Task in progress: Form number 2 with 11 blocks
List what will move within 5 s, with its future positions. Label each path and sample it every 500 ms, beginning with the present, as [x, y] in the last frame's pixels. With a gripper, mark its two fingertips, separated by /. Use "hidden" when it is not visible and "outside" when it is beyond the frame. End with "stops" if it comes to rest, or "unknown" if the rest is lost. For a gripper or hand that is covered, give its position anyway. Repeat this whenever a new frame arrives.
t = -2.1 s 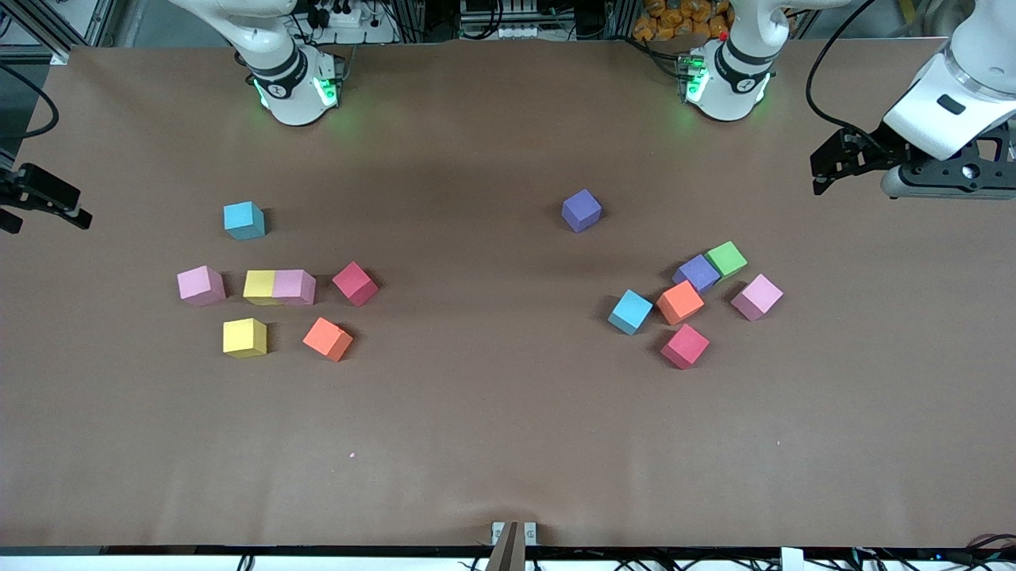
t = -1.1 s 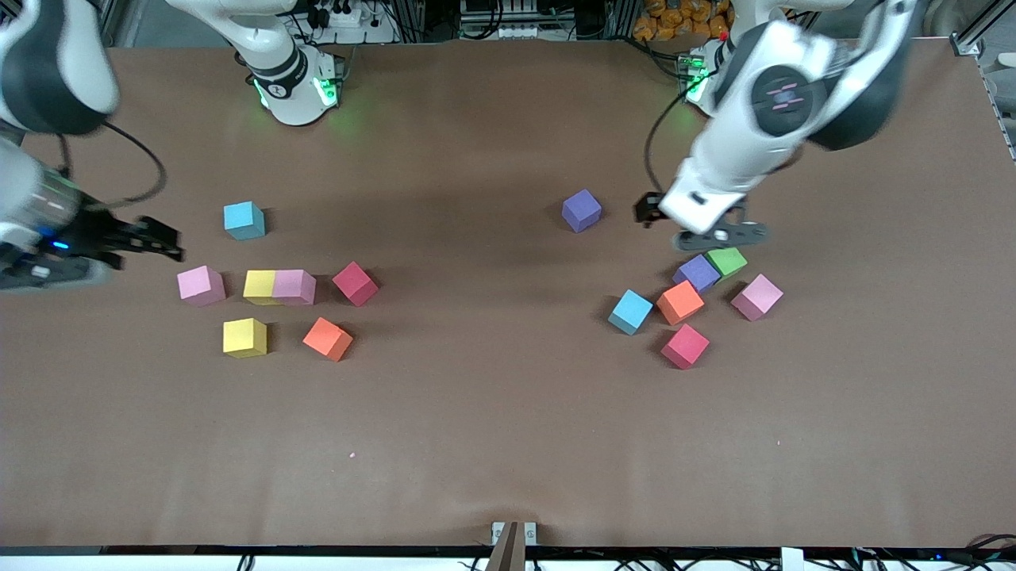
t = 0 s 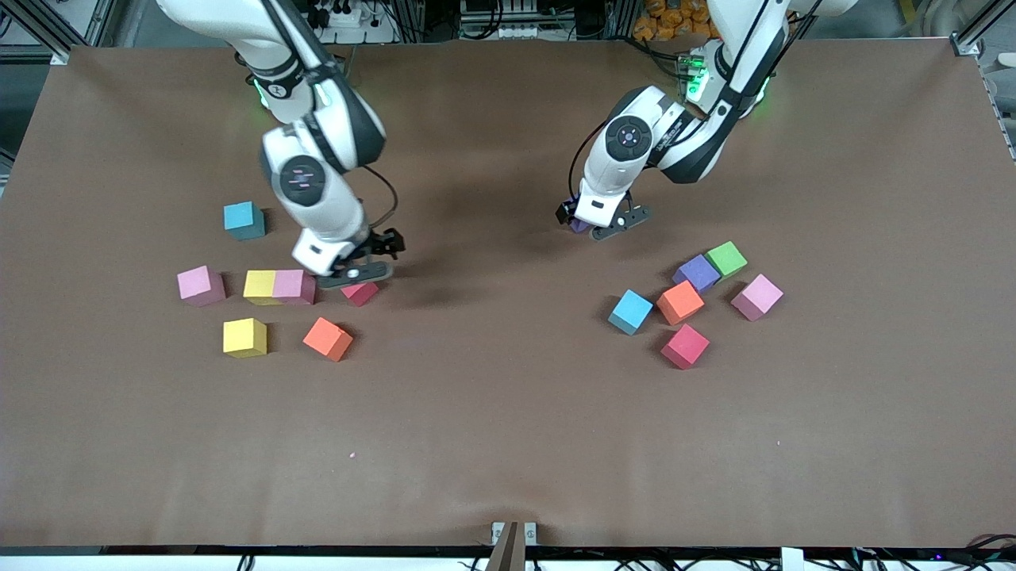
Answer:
purple block: [581, 209] [581, 209] [571, 209] [538, 192] [519, 182] stops
red block: [354, 284] [354, 284] [354, 284] [354, 284] [354, 284] [354, 284] [360, 282] [383, 263] [419, 234] [435, 212] [450, 190]
robot's left gripper: [568, 221]/[602, 205] [564, 217]/[597, 200] [557, 207]/[579, 200] [526, 185]/[548, 183] [505, 169]/[526, 169] [499, 170]/[530, 171] [503, 185]/[542, 179] [563, 255]/[604, 241] [607, 293]/[648, 278] [630, 310]/[668, 290] [625, 316]/[656, 288]
robot's right gripper: [351, 265]/[393, 256] [356, 282]/[392, 260] [346, 290]/[378, 262] [334, 298]/[365, 270] [336, 297]/[367, 269] [343, 295]/[365, 275] [345, 289]/[366, 274] [376, 267]/[400, 256] [410, 236]/[433, 224] [433, 211]/[451, 194] [451, 190]/[458, 168]

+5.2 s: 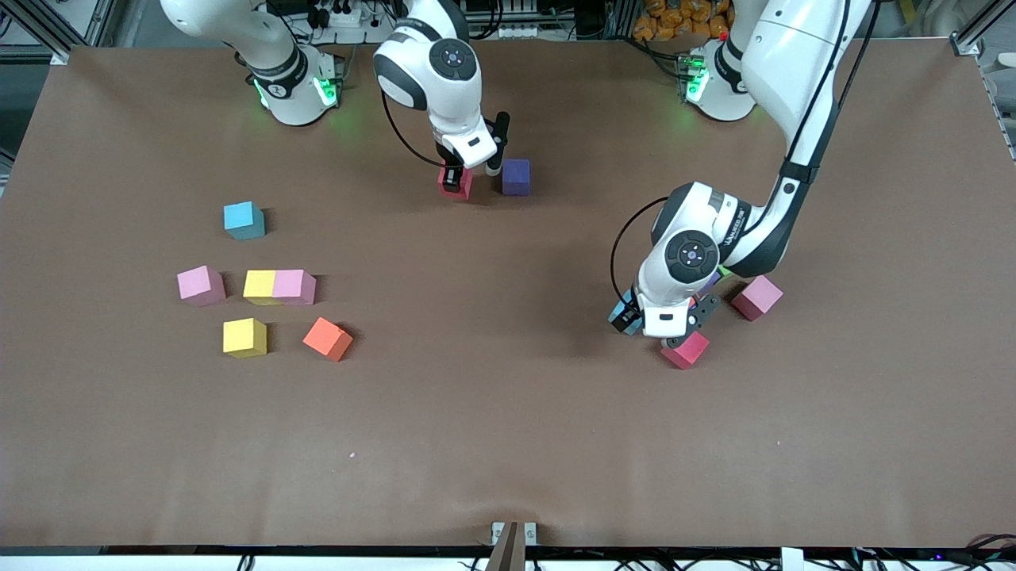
red block: [456, 182] [467, 181] [478, 181] [483, 180] stops
cyan block: [630, 311] [630, 311] [630, 310] [620, 294] [596, 264] [572, 232] [568, 216] [558, 203] [551, 194] [550, 186] [547, 179]
robot's left gripper: [623, 321]/[652, 291] [620, 328]/[647, 298] [618, 327]/[641, 301] [617, 316]/[635, 298] [584, 269]/[596, 246] [565, 247]/[572, 224] [565, 226]/[567, 203] [549, 211]/[549, 188] [551, 207]/[549, 185] [548, 198]/[547, 175] [545, 190]/[544, 168]
robot's right gripper: [454, 189]/[458, 167] [470, 189]/[472, 168] [479, 189]/[481, 168] [485, 189]/[486, 169] [487, 188]/[488, 168] [487, 188]/[488, 167] [488, 187]/[489, 167] [485, 190]/[487, 157] [466, 196]/[472, 160] [418, 234]/[429, 196] [350, 274]/[360, 234]

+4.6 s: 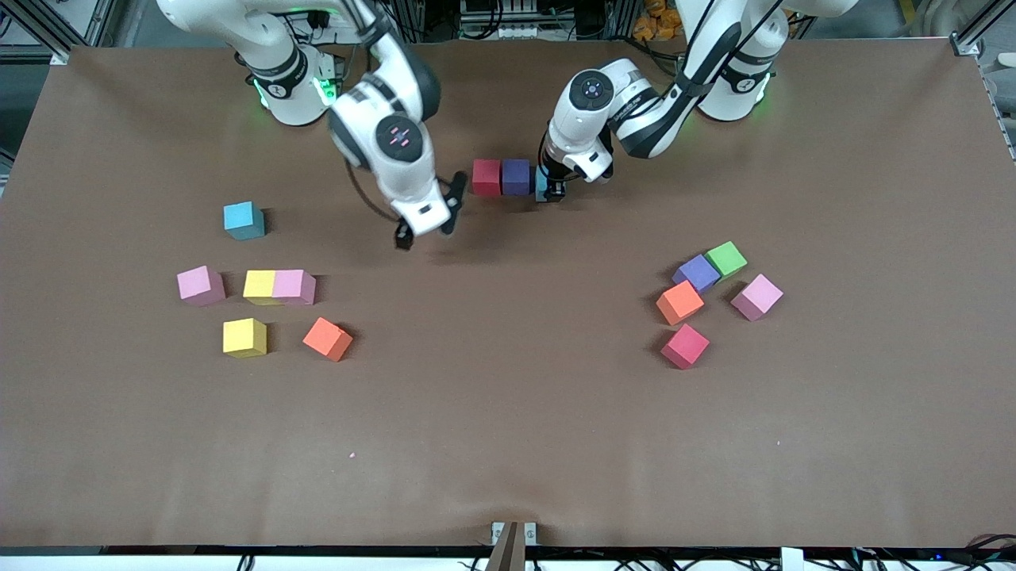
pink block: [294, 287] [294, 287] [294, 287] [294, 287] [294, 287] [294, 287] [294, 287] [294, 287] [311, 286] [365, 276] [415, 258]
robot's left gripper: [548, 196]/[546, 174] [545, 190]/[544, 168] [543, 187]/[543, 165] [543, 187]/[542, 165] [542, 187]/[541, 165] [542, 189]/[541, 164] [541, 194]/[539, 159] [540, 192]/[539, 157] [555, 229]/[558, 190] [607, 286]/[618, 244] [638, 309]/[660, 273]
robot's right gripper: [406, 242]/[417, 204] [341, 279]/[350, 238] [311, 295]/[318, 254] [292, 298]/[301, 257] [289, 300]/[297, 260] [288, 303]/[295, 264] [290, 303]/[296, 265] [293, 297]/[297, 273] [309, 297]/[313, 273] [354, 285]/[362, 262] [407, 260]/[421, 240]

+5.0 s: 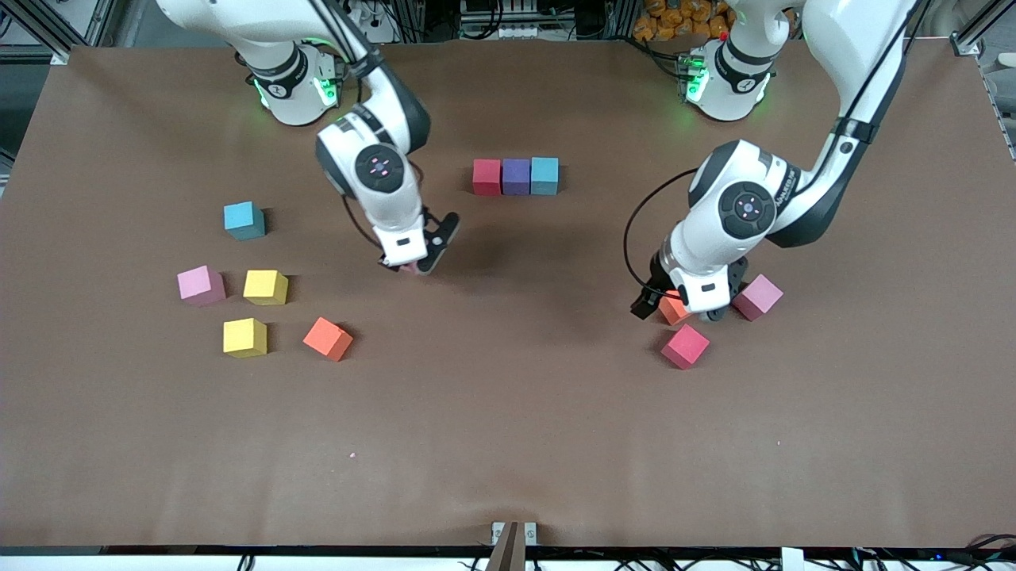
pink block: [413, 259] [469, 238] [514, 220] [527, 214] [539, 207] stops
orange block: [679, 301] [679, 301] [679, 301] [679, 301] [679, 301] [678, 304] [671, 307] [653, 307] [632, 300] [612, 294] [588, 278]
robot's left gripper: [637, 309]/[658, 272] [663, 319]/[692, 289] [674, 321]/[707, 295] [672, 319]/[706, 295] [671, 318]/[705, 295] [665, 314]/[697, 294] [665, 314]/[687, 302] [636, 311]/[661, 302] [617, 301]/[642, 295] [605, 297]/[631, 292] [567, 274]/[594, 273]
robot's right gripper: [404, 262]/[418, 241] [462, 235]/[482, 220] [500, 223]/[523, 215] [524, 210]/[548, 208] [531, 205]/[555, 204] [531, 208]/[554, 207] [531, 206]/[554, 206] [530, 205]/[554, 204] [524, 202]/[562, 201] [502, 213]/[545, 212] [434, 267]/[477, 260]

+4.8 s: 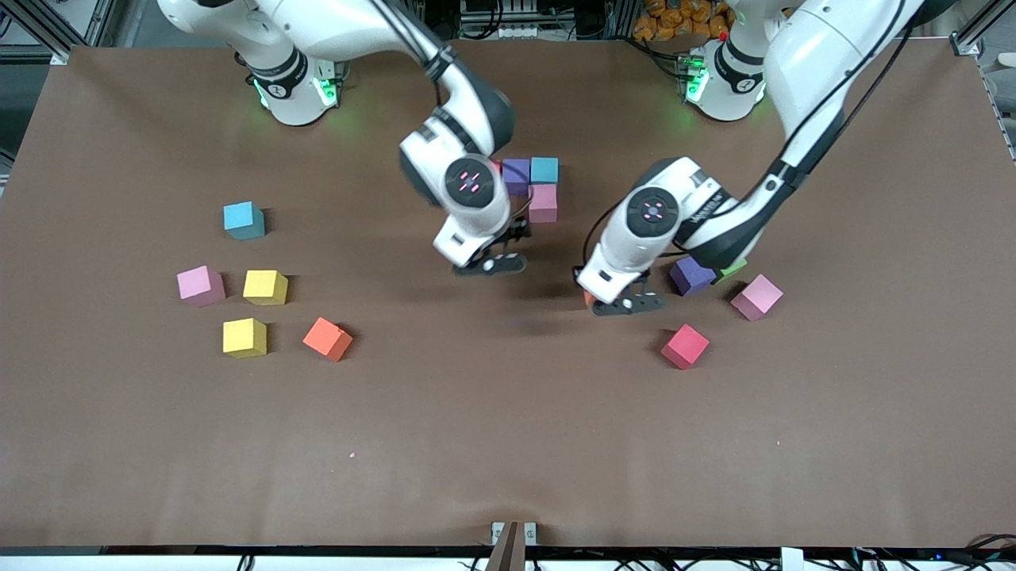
orange block: [600, 290] [573, 261] [551, 238] [547, 233] stops
orange block: [327, 338] [327, 338] [327, 338] [327, 338] [327, 338] [328, 338] [330, 338] [333, 339] [336, 339] [387, 313] [456, 278]
robot's left gripper: [586, 287]/[613, 284] [551, 258]/[577, 259] [532, 239]/[557, 238] [529, 237]/[553, 236] [529, 234]/[553, 232] [529, 233]/[554, 232] [533, 230]/[560, 229] [520, 241]/[559, 238] [528, 251]/[571, 244] [588, 287]/[633, 276] [653, 319]/[698, 307]
robot's right gripper: [469, 243]/[512, 238] [377, 302]/[420, 291] [287, 337]/[329, 318] [287, 349]/[326, 323] [290, 354]/[322, 323] [313, 354]/[343, 321] [314, 353]/[342, 319] [313, 352]/[340, 320] [322, 349]/[339, 328] [378, 330]/[390, 307] [453, 287]/[457, 264]

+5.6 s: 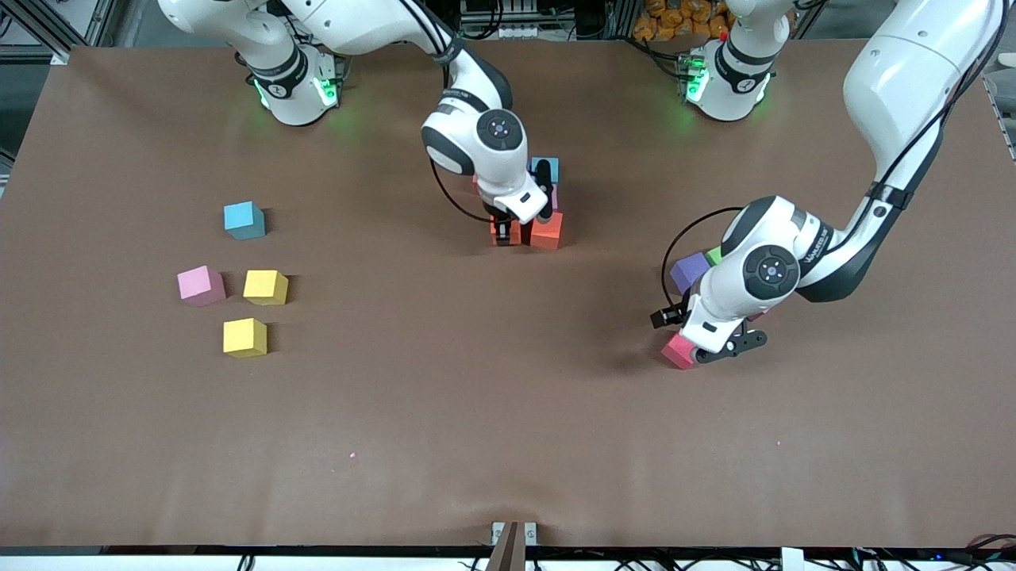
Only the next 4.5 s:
robot's left gripper: [662, 322]/[700, 310] [668, 328]/[703, 314] [668, 336]/[700, 317] [666, 340]/[698, 321] [670, 342]/[701, 322] [670, 343]/[699, 321] [668, 348]/[696, 324] [659, 350]/[687, 326] [652, 348]/[680, 325] [661, 352]/[690, 326]
robot's right gripper: [502, 238]/[502, 217] [506, 233]/[506, 212] [507, 236]/[507, 215] [512, 238]/[513, 217] [512, 244]/[514, 210] [509, 243]/[511, 207] [460, 265]/[471, 226] [326, 329]/[357, 295] [241, 350]/[285, 332] [207, 353]/[252, 342]

